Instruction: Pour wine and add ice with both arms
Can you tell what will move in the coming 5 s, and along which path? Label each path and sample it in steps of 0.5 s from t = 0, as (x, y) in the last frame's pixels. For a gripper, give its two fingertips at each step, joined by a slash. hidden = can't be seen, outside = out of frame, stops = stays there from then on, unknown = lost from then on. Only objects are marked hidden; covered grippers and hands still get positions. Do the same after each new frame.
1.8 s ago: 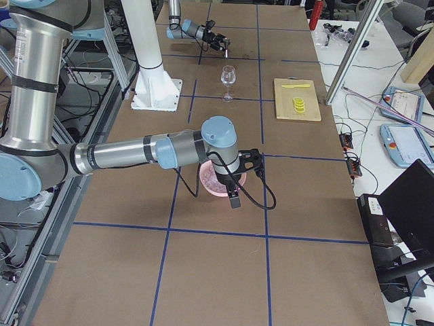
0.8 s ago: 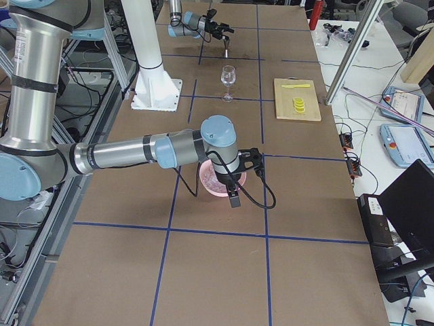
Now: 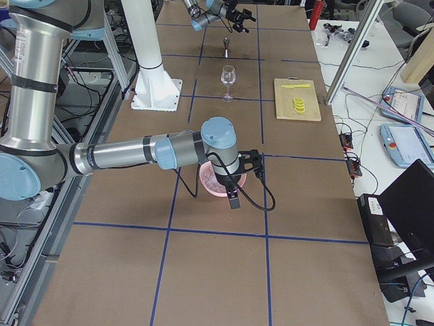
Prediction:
clear ice cube: hidden hidden hidden hidden hidden (224, 182) (224, 182) (224, 182) (223, 179) (222, 176) (223, 162)
robot's left gripper: (254, 23)/(248, 33) (269, 12)/(261, 23) outside/(262, 6) outside outside stops
robot's right gripper: (231, 183)/(236, 206) (231, 184)/(236, 206) (231, 184)/(235, 206) (231, 183)/(235, 205) (232, 170)/(234, 191) (233, 159)/(234, 177) (230, 162)/(230, 177) (227, 171)/(227, 184) (225, 174)/(225, 185) (224, 174)/(224, 180) (226, 163)/(226, 167)

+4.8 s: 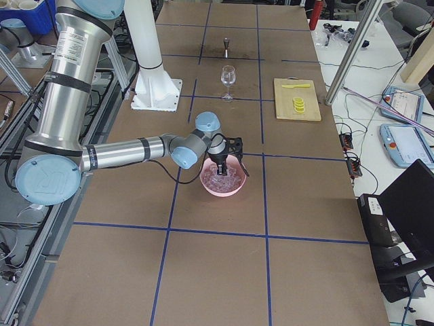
clear ice cube: (222, 175) (225, 146) (229, 117) (232, 89) (230, 76) (229, 65) (228, 67) (227, 70) (227, 77) (228, 81) (228, 81)
robot's right gripper: (225, 170)/(225, 175) (230, 148)/(230, 152) (238, 116)/(238, 120) (231, 81)/(231, 85) (229, 64)/(229, 67) (229, 65)/(228, 68) (227, 66)/(227, 69) (229, 61)/(228, 69) (246, 69)/(246, 81) (259, 105)/(265, 118) (249, 151)/(258, 168)

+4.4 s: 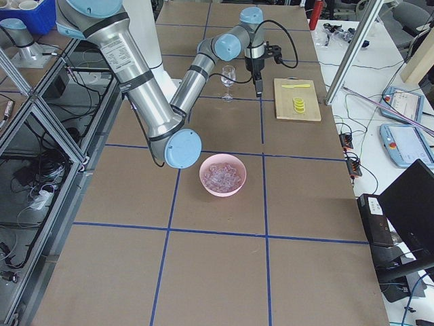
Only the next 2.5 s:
robot's right gripper: (257, 93)/(262, 105) (254, 139)/(263, 154) (231, 184)/(236, 205) (219, 212)/(221, 236) stops

